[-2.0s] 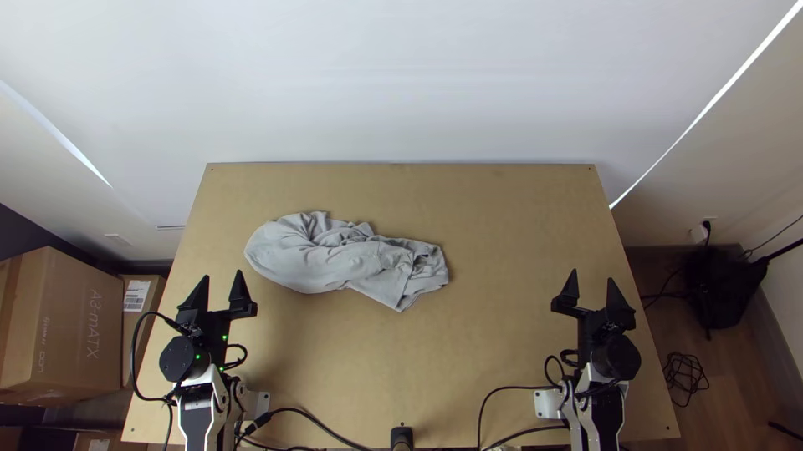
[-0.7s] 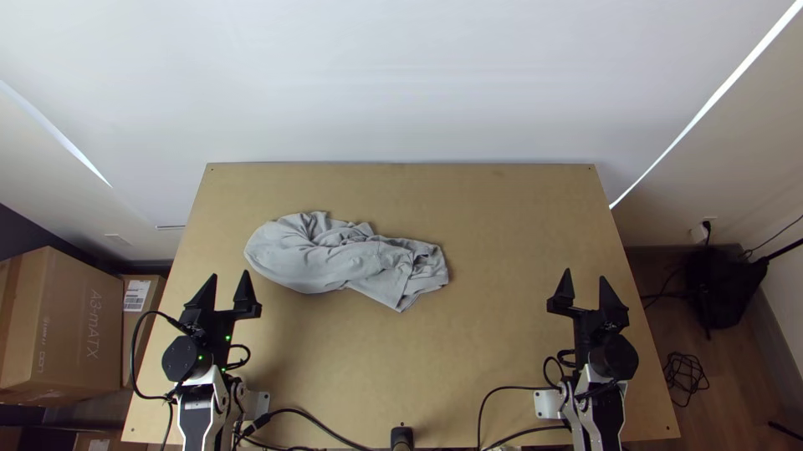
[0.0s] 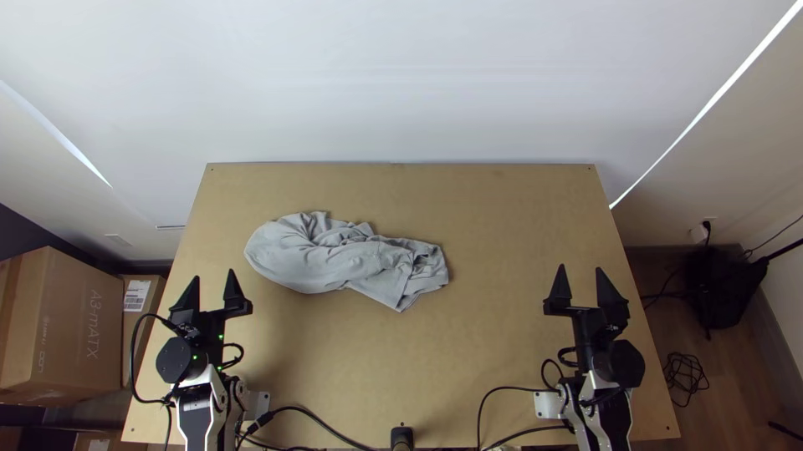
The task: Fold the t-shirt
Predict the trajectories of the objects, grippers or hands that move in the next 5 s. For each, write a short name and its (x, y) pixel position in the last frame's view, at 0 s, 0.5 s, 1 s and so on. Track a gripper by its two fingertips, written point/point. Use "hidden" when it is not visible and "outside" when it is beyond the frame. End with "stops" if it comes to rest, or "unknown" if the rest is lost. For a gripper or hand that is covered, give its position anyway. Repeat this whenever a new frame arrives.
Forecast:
robot's left gripper: (201, 276)/(239, 270) (179, 231)/(221, 225) (207, 208)/(245, 204) (221, 243)/(254, 234) (230, 258)/(260, 248) (236, 254)/(265, 245) (245, 256)/(273, 249) (227, 239)/(258, 231) (233, 233)/(233, 233) (213, 235)/(218, 233) (206, 238)/(210, 236)
robot's right gripper: (560, 263)/(599, 267) (576, 223)/(622, 223) (533, 177)/(576, 175) (425, 224)/(460, 221) (370, 245)/(400, 252) (367, 250)/(397, 258) (369, 256)/(399, 265) (369, 251)/(398, 260) (358, 249)/(388, 257) (310, 256)/(344, 256) (281, 319)/(314, 301)

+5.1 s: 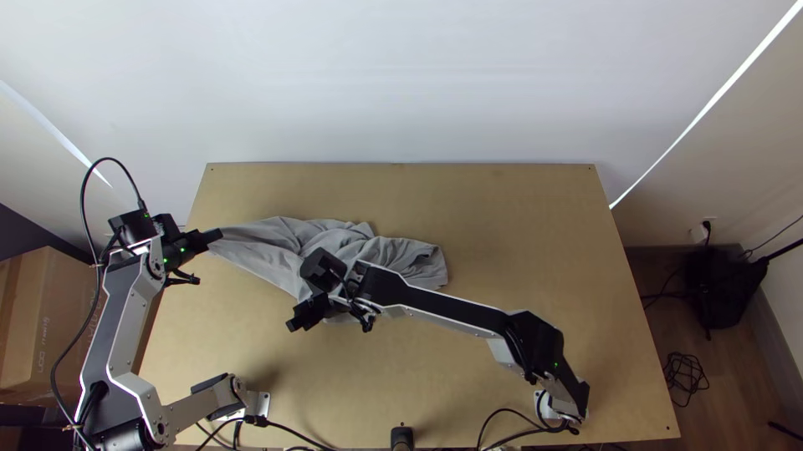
light grey t-shirt: (336, 263) (336, 265) (335, 266) (335, 259) (336, 242) (356, 174) (377, 125) (408, 150) (393, 273) (397, 334) (396, 313)
robot's left gripper: (208, 237)/(208, 237) (208, 245)/(208, 245) (206, 247)/(206, 247) (203, 248)/(203, 248) (165, 203)/(170, 200) (164, 111)/(164, 111) (77, 21)/(77, 21) outside (6, 156)/(47, 147) (222, 244)/(252, 240) (269, 213)/(269, 213)
robot's right gripper: (282, 323)/(313, 303) (311, 271)/(346, 262) (340, 275)/(373, 279) (333, 276)/(363, 281) (378, 196)/(407, 209) (475, 124)/(498, 141) (595, 26)/(646, 23) outside (746, 103)/(746, 103) (497, 227)/(528, 222) (490, 191)/(490, 191)

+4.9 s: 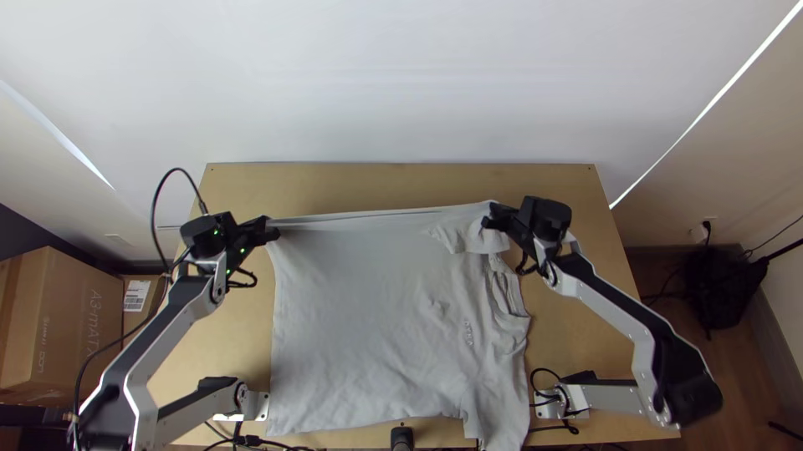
light grey t-shirt: (395, 318) (400, 290) (401, 279) stops
robot's left gripper: (265, 218)/(265, 218) (281, 185)/(281, 185) (263, 172)/(291, 164) (228, 166)/(260, 155) (197, 195)/(231, 184) (215, 215)/(249, 207) (217, 221)/(251, 214) (217, 223)/(252, 216) (232, 256)/(268, 261) (248, 331)/(274, 354) (255, 357)/(278, 383)
robot's right gripper: (491, 200)/(494, 200) (471, 164)/(494, 169) (490, 149)/(517, 158) (554, 158)/(580, 178) (551, 265)/(575, 287) (526, 311)/(549, 330) (519, 306)/(543, 323) (509, 309)/(533, 324) stops

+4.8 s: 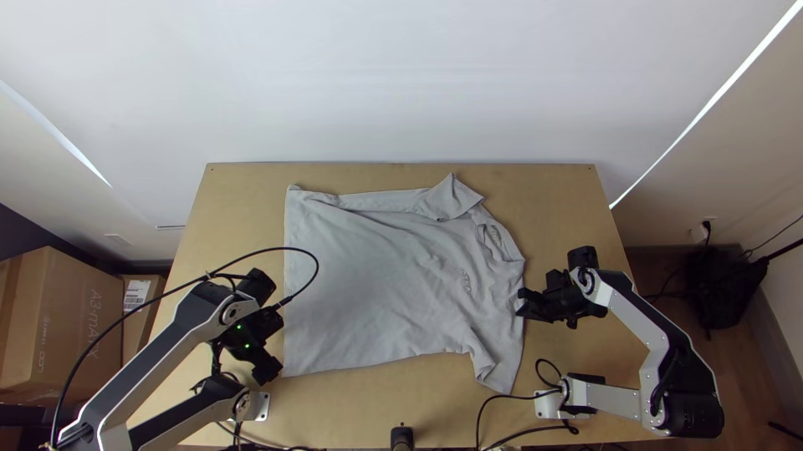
light grey t-shirt: (401, 279) (401, 279) (401, 279) (402, 279) (403, 279) (410, 263) (404, 223) (401, 159) (401, 108) (427, 243) (420, 290)
robot's left gripper: (253, 355)/(275, 381) (263, 357)/(286, 384) (266, 364)/(289, 391) (270, 367)/(293, 394) (286, 351)/(310, 376) (283, 294)/(314, 306) (243, 222)/(281, 225) (192, 118)/(240, 115) (74, 45)/(137, 31) outside (189, 206)/(235, 208)
robot's right gripper: (504, 308)/(530, 319) (504, 308)/(530, 319) (505, 307)/(531, 319) (505, 307)/(531, 319) (509, 306)/(535, 319) (524, 282)/(551, 292) (536, 209)/(565, 216) (567, 98)/(603, 105) (675, 8)/(722, 21) outside (597, 186)/(637, 179)

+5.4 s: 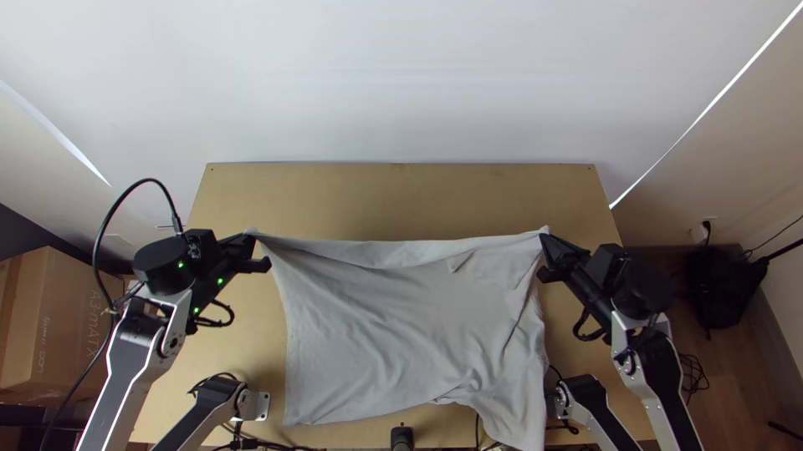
light grey t-shirt: (415, 328) (408, 317) (408, 288) (406, 267) (406, 263) (406, 263) (406, 269) (406, 275) stops
robot's left gripper: (239, 230)/(278, 232) (247, 213)/(281, 209) (258, 195)/(289, 191) (264, 179)/(293, 175) (269, 178)/(297, 172) (274, 187)/(301, 179) (274, 207)/(301, 199) (274, 221)/(301, 212) (276, 236)/(304, 228) (272, 243)/(301, 236) (253, 238)/(284, 231)
robot's right gripper: (525, 231)/(556, 230) (513, 214)/(542, 218) (505, 188)/(533, 193) (499, 172)/(526, 177) (494, 165)/(520, 171) (493, 165)/(519, 175) (495, 178)/(521, 188) (499, 196)/(526, 208) (499, 212)/(524, 224) (515, 210)/(542, 223) (525, 256)/(555, 272)

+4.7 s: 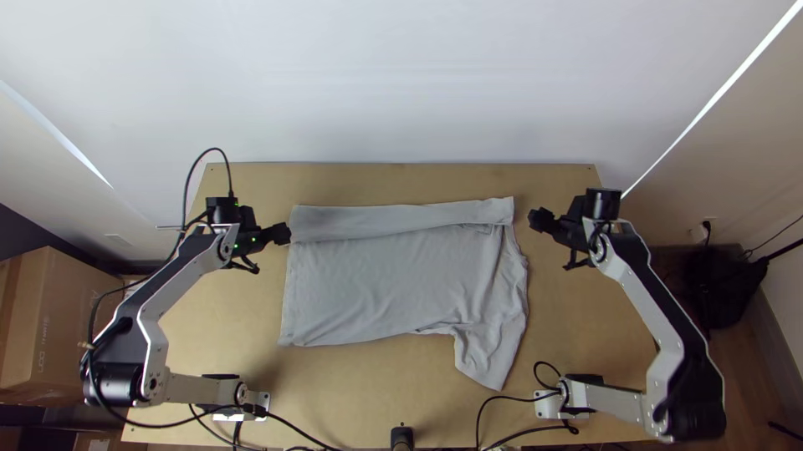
light grey t-shirt: (406, 278) (406, 278) (406, 278) (406, 278) (406, 278) (406, 278) (406, 276) (406, 274) (405, 270) (404, 261) (403, 250)
robot's left gripper: (265, 240)/(294, 233) (248, 235)/(279, 228) (242, 236)/(275, 231) (243, 238)/(275, 233) (249, 270)/(282, 275) (251, 323)/(277, 345) (268, 334)/(291, 357) (287, 332)/(307, 354) (272, 309)/(293, 328) (281, 301)/(281, 301) (273, 255)/(297, 270)
robot's right gripper: (524, 212)/(552, 227) (522, 287)/(553, 304) (507, 357)/(544, 367) (489, 373)/(524, 373) (483, 371)/(517, 367) (481, 367)/(514, 363) (480, 365)/(513, 361) (478, 359)/(511, 355) (493, 335)/(525, 334) (502, 281)/(535, 284) (503, 242)/(535, 246)

